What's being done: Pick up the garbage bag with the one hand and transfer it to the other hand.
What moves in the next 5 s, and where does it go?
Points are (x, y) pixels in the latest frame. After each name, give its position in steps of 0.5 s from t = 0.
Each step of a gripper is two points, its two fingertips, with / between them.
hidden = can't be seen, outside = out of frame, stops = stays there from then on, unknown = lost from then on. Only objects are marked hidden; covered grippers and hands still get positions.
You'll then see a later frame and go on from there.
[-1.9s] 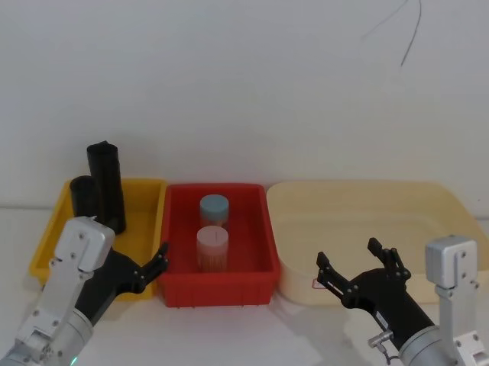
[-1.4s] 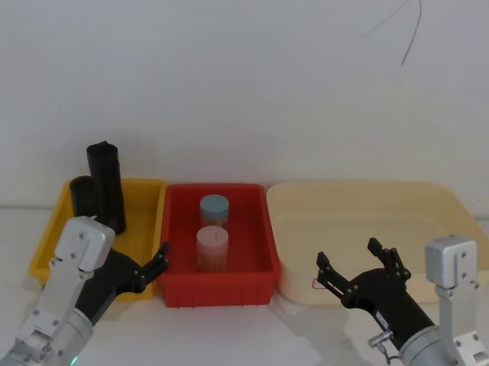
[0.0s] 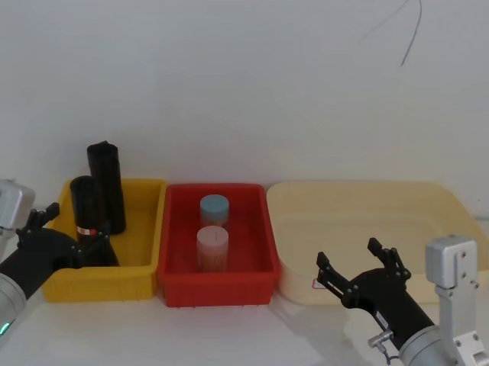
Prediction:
black garbage bag roll: (91, 226) (91, 226) (91, 226) (91, 226) (91, 226) (94, 226) (104, 207) (138, 161) (177, 142) (221, 147) (254, 153)
robot's left gripper: (58, 205)/(108, 225) (56, 204)/(105, 221) (57, 202)/(105, 218) (68, 196)/(115, 211) (76, 193)/(116, 206) (86, 194)/(109, 202) (101, 173)/(120, 181) (136, 124)/(153, 133) (177, 107)/(193, 117) (224, 114)/(239, 123) (257, 119)/(272, 127)
robot's right gripper: (322, 257)/(370, 242) (322, 257)/(370, 242) (321, 257)/(370, 242) (321, 257)/(370, 242) (322, 257)/(370, 242) (322, 257)/(370, 242) (323, 238)/(370, 220) (332, 216)/(373, 192) (338, 218)/(376, 192) (334, 221)/(369, 194) (316, 219)/(350, 191)

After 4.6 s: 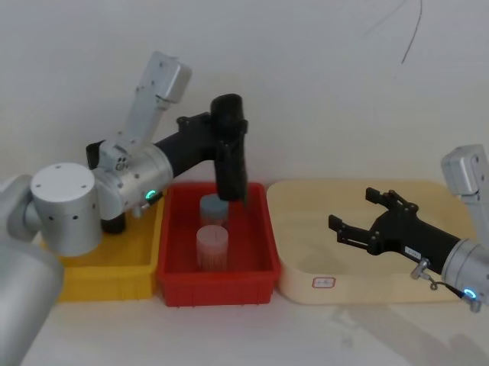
black garbage bag roll: (229, 148) (261, 154) (273, 154) (286, 153) (297, 155) (306, 159) (301, 164) (299, 168) (297, 170) (299, 169) (304, 166)
robot's left gripper: (231, 115)/(247, 123) (262, 120)/(277, 129) (278, 122)/(293, 131) (287, 121)/(303, 129) (300, 118)/(316, 126) (307, 124)/(323, 131) (307, 128)/(323, 136) (306, 134)/(322, 141) (305, 135)/(321, 142) (309, 131)/(325, 138) (311, 129)/(327, 136)
robot's right gripper: (332, 220)/(367, 193) (311, 220)/(345, 192) (301, 215)/(336, 188) (305, 199)/(343, 173) (300, 191)/(337, 166) (287, 195)/(324, 169) (274, 201)/(310, 175) (273, 203)/(309, 179) (268, 204)/(304, 180) (269, 205)/(305, 182) (280, 201)/(312, 183)

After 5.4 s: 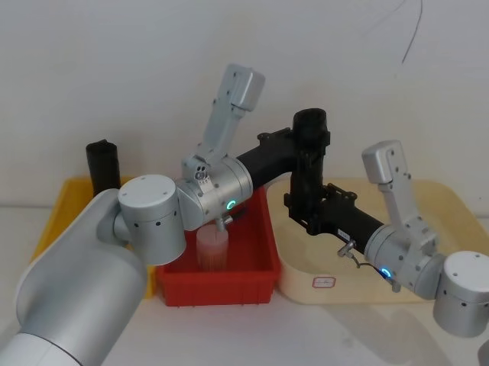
black garbage bag roll: (307, 164) (311, 163) (324, 162) (344, 162) (357, 170) (345, 195) (334, 232) (332, 247) stops
robot's left gripper: (312, 129)/(328, 135) (309, 126)/(333, 136) (296, 123)/(338, 139) (275, 125)/(315, 139) (236, 127)/(276, 139) (191, 128)/(235, 136) (143, 128)/(192, 134) (115, 130)/(166, 134) (105, 130)/(157, 134) stops
robot's right gripper: (288, 198)/(309, 185) (290, 197)/(311, 185) (301, 194)/(322, 184) (325, 193)/(347, 184) (341, 201)/(363, 191) (347, 217)/(369, 204) (344, 230)/(379, 206) (333, 233)/(368, 209) (289, 236)/(321, 214) (262, 228)/(293, 205) (239, 236)/(270, 207)

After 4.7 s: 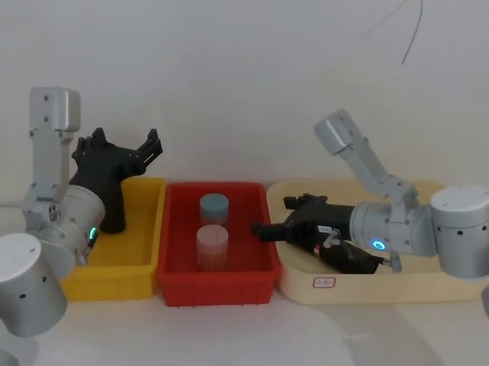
pink-lidded toothpick jar: (212, 250) (212, 250) (212, 250) (212, 250) (212, 250) (213, 249) (214, 247) (221, 237) (248, 200) (305, 170) (320, 222)
robot's right gripper: (253, 228)/(285, 203) (229, 240)/(260, 210) (210, 238)/(240, 207) (198, 241)/(228, 212) (194, 248)/(223, 220) (197, 258)/(226, 231) (203, 258)/(223, 238) (206, 250)/(225, 233) (231, 207)/(252, 193) (295, 169)/(320, 162) (330, 200)/(357, 194)

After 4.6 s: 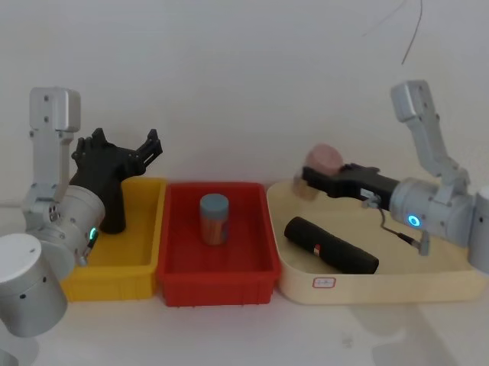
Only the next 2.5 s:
pink-lidded toothpick jar: (317, 172) (321, 235) (324, 274) stops
robot's right gripper: (306, 172)/(330, 166) (331, 204)/(362, 198) (336, 213)/(373, 206) (328, 196)/(366, 186) (302, 208)/(340, 193) (292, 213)/(331, 196)

